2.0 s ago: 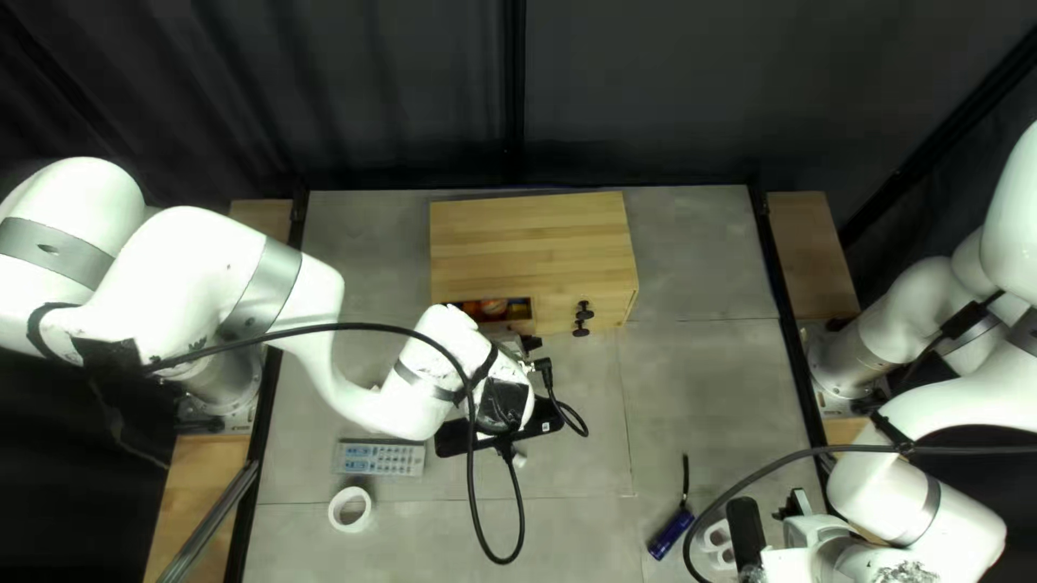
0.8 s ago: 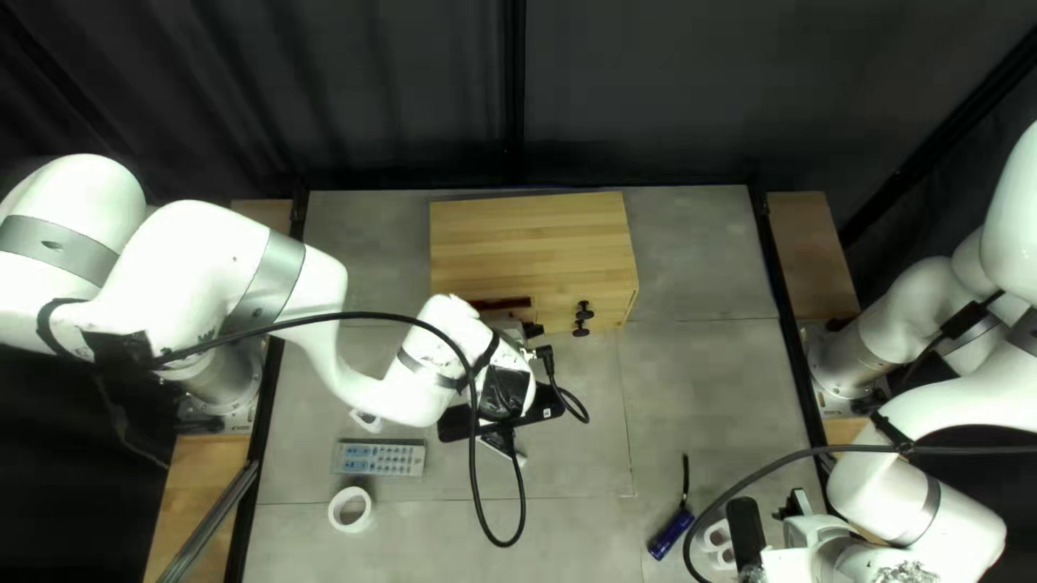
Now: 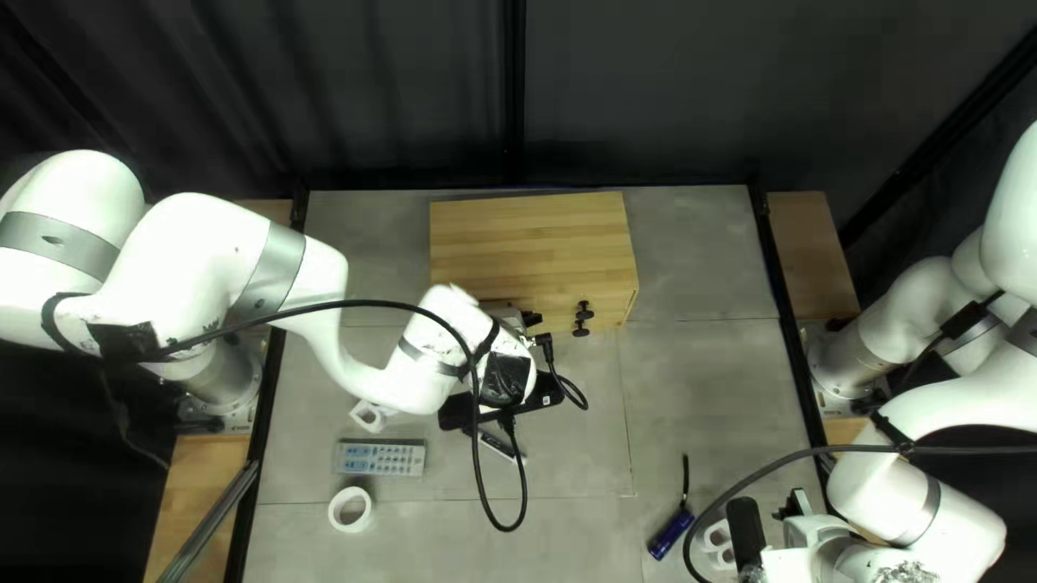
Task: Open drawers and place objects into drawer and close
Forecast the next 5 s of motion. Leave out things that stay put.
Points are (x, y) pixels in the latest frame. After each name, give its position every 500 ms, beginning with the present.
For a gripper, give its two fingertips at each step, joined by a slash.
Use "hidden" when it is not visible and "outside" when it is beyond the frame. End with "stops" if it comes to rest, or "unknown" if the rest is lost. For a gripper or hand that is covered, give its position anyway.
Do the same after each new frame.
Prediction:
left gripper: (449, 337)/(531, 317) (450, 335)/(533, 316) (449, 334)/(531, 314) (445, 341)/(530, 319) (391, 364)/(483, 310) (337, 388)/(437, 301) (280, 454)/(380, 341) (241, 569)/(318, 504) (228, 582)/(295, 547) stops
right gripper: (797, 492)/(826, 567) (797, 492)/(826, 567) (797, 492)/(826, 567) (797, 492)/(826, 567) (797, 492)/(826, 567) (797, 492)/(826, 567) (797, 492)/(826, 567) (797, 492)/(826, 567) (797, 492)/(826, 567) (786, 486)/(819, 561) (716, 412)/(765, 478)

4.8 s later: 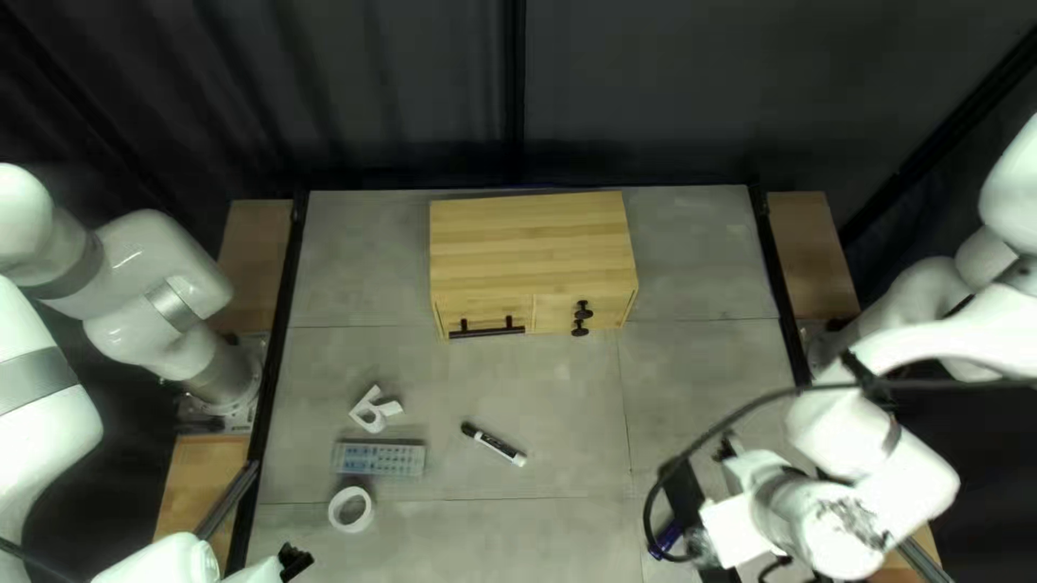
right gripper: (729, 432)/(773, 500) (690, 372)/(750, 432) (674, 372)/(738, 421) (658, 371)/(727, 410) (626, 358)/(697, 379) (615, 359)/(686, 370) (598, 364)/(662, 366) (578, 360)/(636, 355) (564, 348)/(622, 343) (559, 346)/(617, 341) (554, 345)/(612, 338)

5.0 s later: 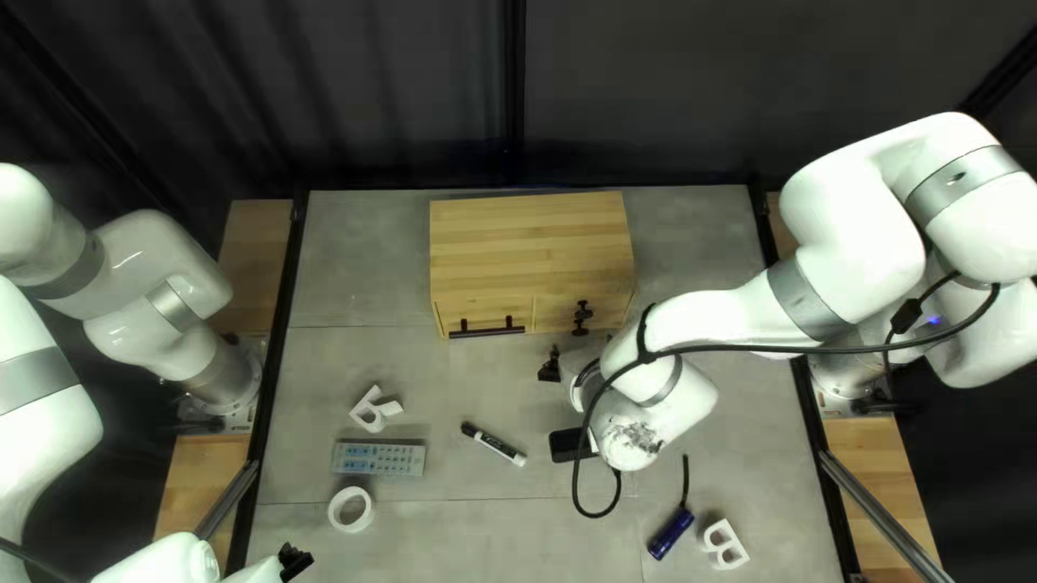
right gripper: (554, 345)/(612, 338) (553, 340)/(610, 335) (553, 335)/(608, 332) (553, 333)/(607, 330) (553, 331)/(606, 328) (554, 329)/(606, 327) (554, 329)/(606, 327) (559, 328)/(600, 327) (568, 328)/(590, 328) stops

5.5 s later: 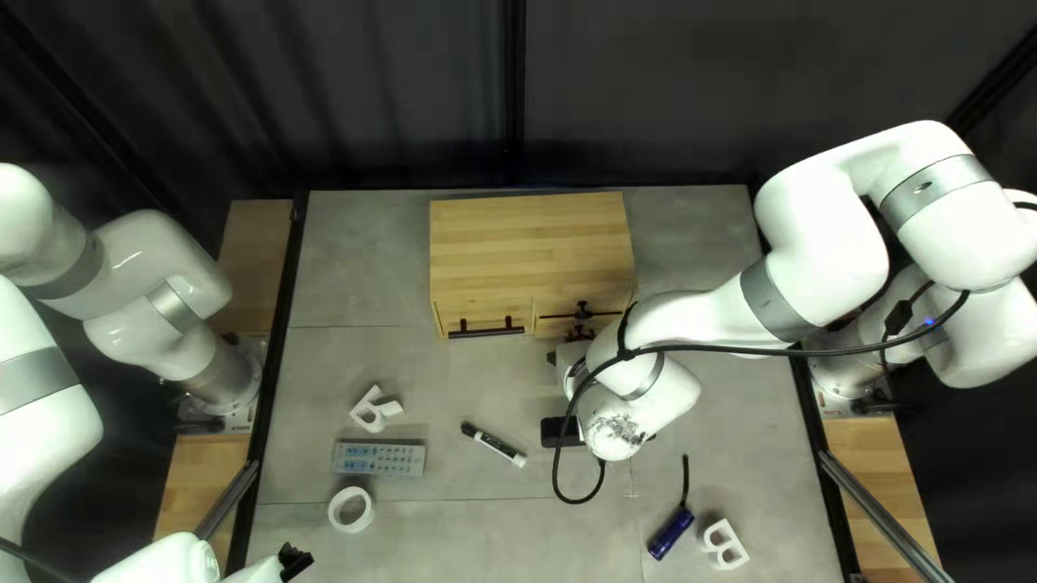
right gripper: (574, 334)/(585, 334) (574, 335)/(585, 335) (572, 336)/(584, 336) (572, 337)/(583, 337) (572, 337)/(583, 337) (572, 340)/(583, 340) (572, 345)/(583, 345) (574, 350)/(585, 350) (574, 353)/(585, 353) (574, 358)/(585, 358) (574, 363)/(585, 363)

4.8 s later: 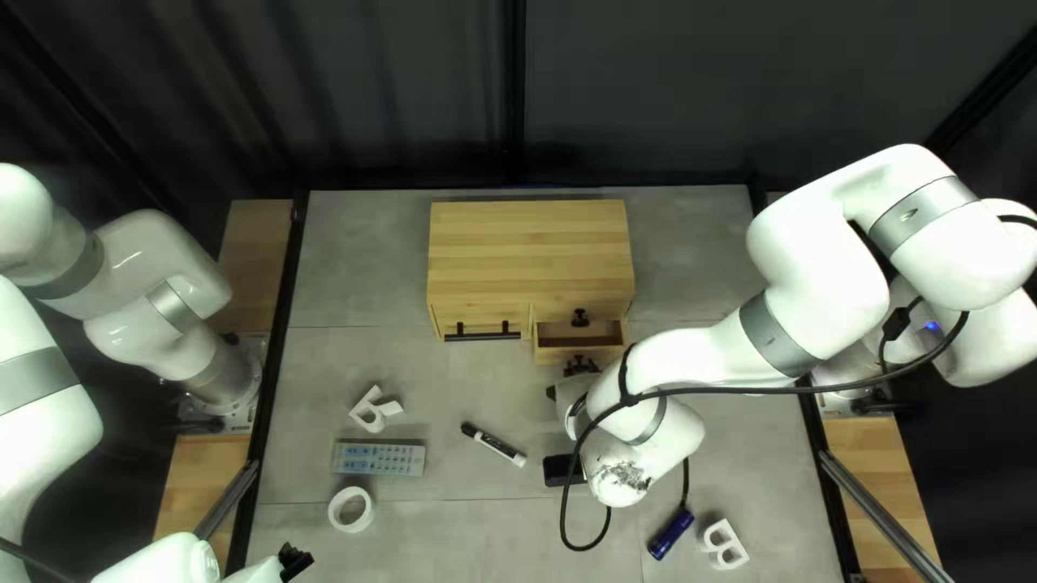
wooden drawer with black knob: (578, 342) (578, 343) (578, 347) (578, 351) (579, 355) (581, 359) (582, 362) (582, 365) stops
right gripper: (574, 361)/(585, 361) (574, 366)/(585, 366) (574, 371)/(585, 371) (574, 378)/(585, 378) (574, 383)/(585, 383) (575, 388)/(586, 388) (576, 392)/(588, 392) (577, 397)/(588, 397) (578, 404)/(590, 404) stops

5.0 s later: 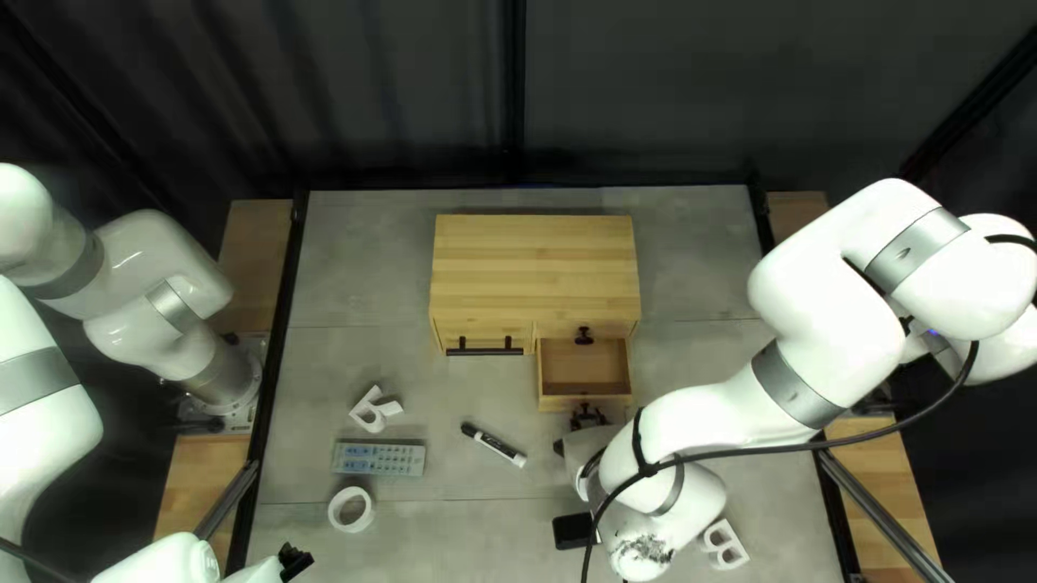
right gripper: (580, 411)/(591, 411) (583, 415)/(594, 415) (583, 418)/(595, 418) (583, 419)/(595, 419) (583, 419)/(595, 419) (583, 419)/(594, 419) (582, 418)/(593, 418) (582, 418)/(593, 418) (582, 420)/(593, 420) (583, 425)/(595, 425) (583, 432)/(595, 432)

